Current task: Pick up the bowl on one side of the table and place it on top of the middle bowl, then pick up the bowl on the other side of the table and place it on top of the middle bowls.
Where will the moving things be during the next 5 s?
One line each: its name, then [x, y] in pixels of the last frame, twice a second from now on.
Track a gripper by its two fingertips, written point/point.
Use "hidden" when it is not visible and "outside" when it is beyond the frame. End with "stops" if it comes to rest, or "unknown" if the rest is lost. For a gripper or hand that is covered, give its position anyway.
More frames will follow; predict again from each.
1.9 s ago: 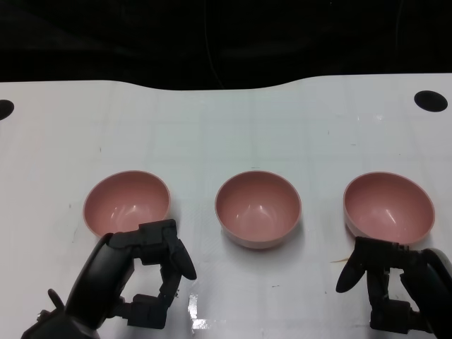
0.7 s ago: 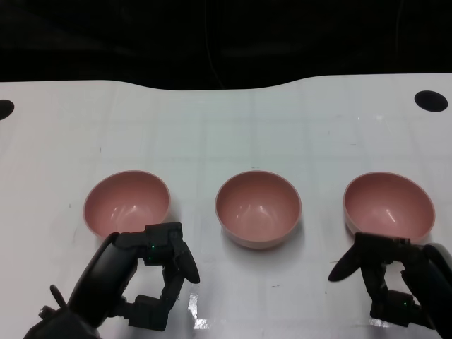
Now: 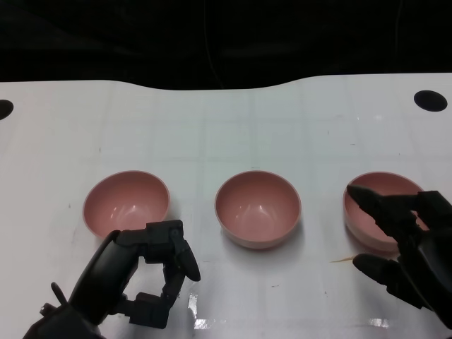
pink bowl: [388, 210] [388, 210] [388, 210] [388, 213] [368, 175] [344, 145] [276, 141] [257, 184] [264, 208] [259, 204] [258, 203]
left gripper: [178, 262]/[198, 280] [180, 262]/[200, 279] [180, 262]/[200, 279] [180, 262]/[200, 279] [182, 262]/[201, 279] [183, 262]/[203, 279] [186, 263]/[206, 281] [188, 265]/[208, 282] [189, 265]/[209, 282] [189, 265]/[209, 282] [192, 263]/[208, 250]
right gripper: [353, 260]/[347, 187] [362, 262]/[357, 189] [370, 265]/[367, 213] [363, 246]/[357, 224] [348, 210]/[343, 188] [330, 181]/[326, 159] [275, 182]/[266, 160] [261, 218]/[249, 198] [266, 245]/[254, 230] [265, 236]/[243, 191] [291, 244]/[266, 210]

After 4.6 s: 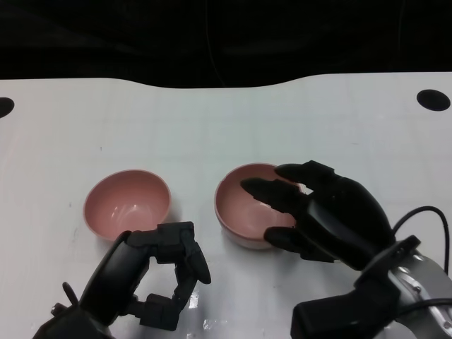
pink bowl: [127, 208] [127, 208] [127, 208] [127, 208] [127, 208] [127, 208] [121, 210] [144, 172] [208, 159] [257, 172] [258, 183]
left gripper: [189, 265]/[209, 282] [193, 263]/[207, 242] [197, 261]/[206, 202] [182, 259]/[191, 178] [138, 258]/[155, 179] [126, 258]/[148, 210] [131, 254]/[137, 225] [158, 219]/[162, 190] [212, 210]/[219, 183] [251, 223]/[265, 193] [251, 231]/[271, 182]
right gripper: [264, 234]/[241, 184] [297, 246]/[273, 217] [330, 257]/[304, 250] [352, 265]/[326, 274] [356, 266]/[333, 282] [355, 265]/[331, 282] [354, 265]/[330, 281] stops

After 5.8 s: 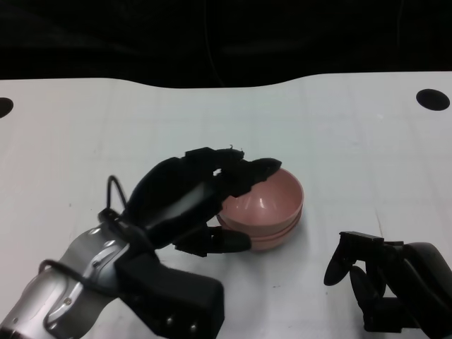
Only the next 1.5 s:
left gripper: [251, 243]/[280, 164] [232, 247]/[245, 193] [203, 252]/[221, 235] [183, 261]/[207, 266]
right gripper: [352, 267]/[326, 285] [351, 268]/[325, 287] [351, 274]/[323, 293] [352, 277]/[323, 295]

